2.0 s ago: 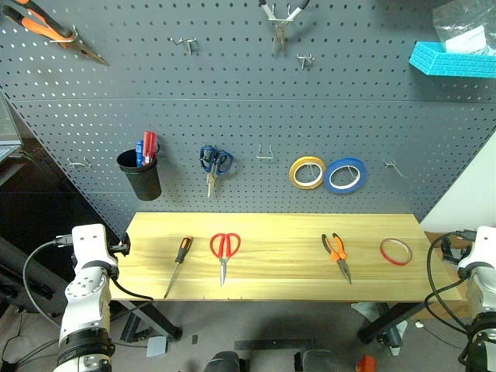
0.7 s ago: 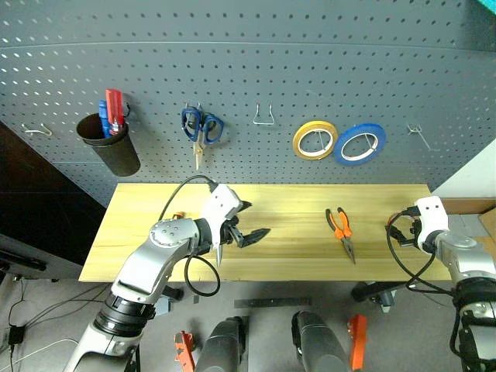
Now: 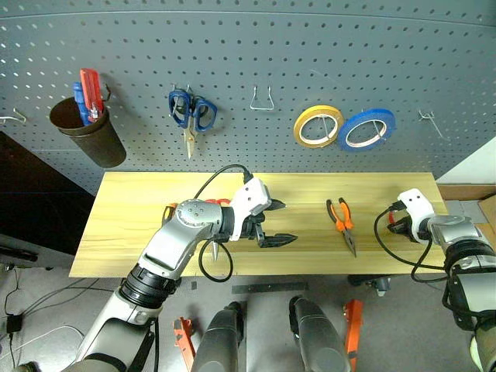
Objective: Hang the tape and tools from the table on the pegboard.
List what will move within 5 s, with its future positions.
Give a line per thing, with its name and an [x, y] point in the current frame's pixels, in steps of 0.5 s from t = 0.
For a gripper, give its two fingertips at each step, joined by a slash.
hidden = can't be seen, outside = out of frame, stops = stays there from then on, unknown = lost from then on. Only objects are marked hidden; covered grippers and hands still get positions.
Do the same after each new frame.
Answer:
red tape roll: [406, 219] hidden [443, 162] [440, 123] [422, 128] [417, 124] [417, 122] [414, 121] [412, 123] [412, 129] [409, 130]
orange and black pliers: [343, 223] [344, 224] [341, 220] [342, 220] [341, 220] [339, 218] [338, 215] [323, 206] [288, 160] [256, 67] [259, 39]
left gripper: [286, 205]/[298, 237] [307, 205]/[315, 241] [325, 187]/[336, 227] [318, 183]/[329, 220] [298, 184]/[308, 219] [263, 190]/[269, 223] [262, 192]/[269, 224] [245, 190]/[256, 220] [215, 177]/[234, 203] [199, 153]/[224, 178] [202, 134]/[228, 159]
right gripper: [388, 227]/[401, 223] [403, 233]/[409, 229] [419, 174]/[426, 171] [410, 145]/[427, 142] [388, 176]/[428, 168] [328, 214]/[355, 213] [330, 217]/[345, 216] [319, 211]/[329, 209] [285, 171]/[296, 167] [252, 84]/[264, 78] [253, 54]/[265, 51]

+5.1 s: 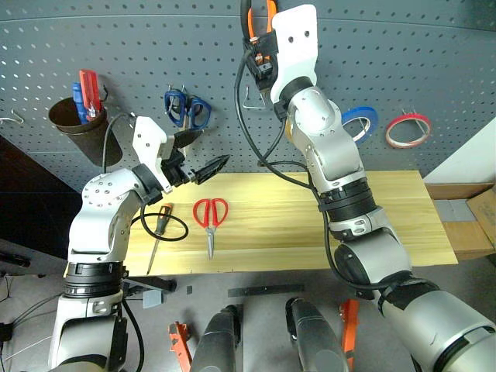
orange and black pliers: [261, 37] [260, 46] [256, 71] [255, 85] [257, 91] [259, 93] [260, 95] [261, 96] stops
red-handled scissors: [211, 222] [211, 221] [211, 221] [211, 222] [212, 221] [213, 219] [214, 212] [206, 183] [191, 138] [193, 130] [195, 128]
left gripper: [204, 130]/[230, 155] [196, 125]/[224, 148] [193, 145]/[222, 164] [191, 170]/[221, 186] [189, 213]/[218, 219] [203, 229]/[217, 228] [209, 222]/[216, 221] [198, 192]/[208, 194] [180, 150]/[194, 156] [181, 143]/[198, 151] [171, 161]/[206, 171]
right gripper: [255, 51]/[267, 48] [254, 57]/[266, 54] [247, 107]/[264, 96] [240, 151]/[264, 130] [232, 199]/[258, 173] [233, 216]/[258, 188] [238, 214]/[263, 186] [243, 208]/[266, 175] [246, 199]/[268, 159] [248, 196]/[269, 155] [243, 202]/[263, 163]

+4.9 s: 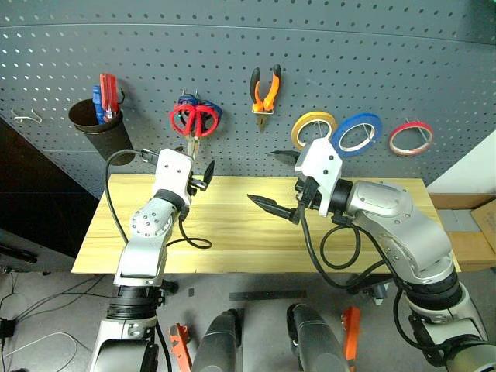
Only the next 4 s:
red tape roll: [411, 138] [412, 139] [412, 137] [405, 135] [408, 137] [412, 138] [410, 138] [414, 139] [400, 146]
orange and black pliers: [264, 97] [266, 97] [265, 96] [257, 95] [260, 96] [264, 96] [263, 95] [266, 97] [259, 109]
black and orange screwdriver: [165, 233] [167, 232] [167, 232] [161, 232] [107, 137] [53, 42] [74, 66] hidden [115, 126]
left gripper: [177, 149]/[214, 160] [145, 211]/[175, 211] [155, 227]/[180, 226] [158, 224]/[166, 223] [100, 126]/[111, 125] [41, 29]/[56, 27] [66, 53]/[81, 51] [60, 2]/[127, 14] [186, 157]/[228, 167]
right gripper: [247, 195]/[267, 153] [224, 230]/[250, 203] [198, 223]/[219, 197] [203, 218]/[222, 194] [204, 198]/[225, 165] [205, 179]/[227, 137] [208, 174]/[230, 131] [219, 157]/[243, 115] [267, 204]/[290, 170]

